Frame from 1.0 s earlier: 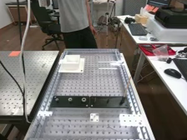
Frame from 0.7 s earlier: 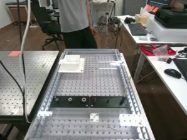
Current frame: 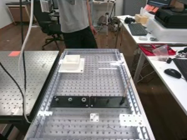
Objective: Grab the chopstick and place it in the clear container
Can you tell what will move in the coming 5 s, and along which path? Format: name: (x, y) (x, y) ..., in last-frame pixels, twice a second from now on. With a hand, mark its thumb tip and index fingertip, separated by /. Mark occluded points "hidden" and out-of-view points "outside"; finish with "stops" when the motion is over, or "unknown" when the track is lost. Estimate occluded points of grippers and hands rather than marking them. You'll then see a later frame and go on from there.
five-fingered robot hand: outside (88, 7)/(116, 2) (91, 26)/(121, 25) (94, 38)/(125, 48) (110, 60)/(131, 68) (115, 66)/(131, 72) (120, 73)/(131, 77) (124, 79)/(131, 82) (125, 79)/(135, 84) (127, 78)/(136, 82) (127, 79)/(134, 83)
human hand, black glove on the left: outside outside (92, 3)/(96, 7) (95, 8)/(99, 13) (102, 14)/(106, 20) (104, 16)/(107, 21) (105, 18)/(108, 22) (106, 20)/(108, 24) (107, 20)/(109, 23) stops

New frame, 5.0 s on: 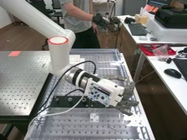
wooden chopstick: (127, 89) (127, 89) (127, 89) (126, 89) (126, 89) (127, 88) (126, 83) (121, 71) (117, 58) (109, 47) (101, 43)
five-fingered robot hand: (127, 79)/(134, 83) (126, 81)/(134, 84) (125, 82)/(132, 85) (126, 83)/(131, 84) (125, 83)/(129, 82) (127, 83)/(131, 81) (127, 76)/(131, 75) (123, 62)/(127, 61) (119, 48)/(123, 47) (111, 36)/(115, 35) (103, 31)/(107, 31)
human hand, black glove on the left: (108, 20)/(110, 23) (107, 20)/(109, 24) (107, 21)/(109, 24) (107, 21)/(109, 24) (109, 21)/(110, 23) (110, 20)/(112, 22) (111, 18)/(113, 20) outside outside outside outside

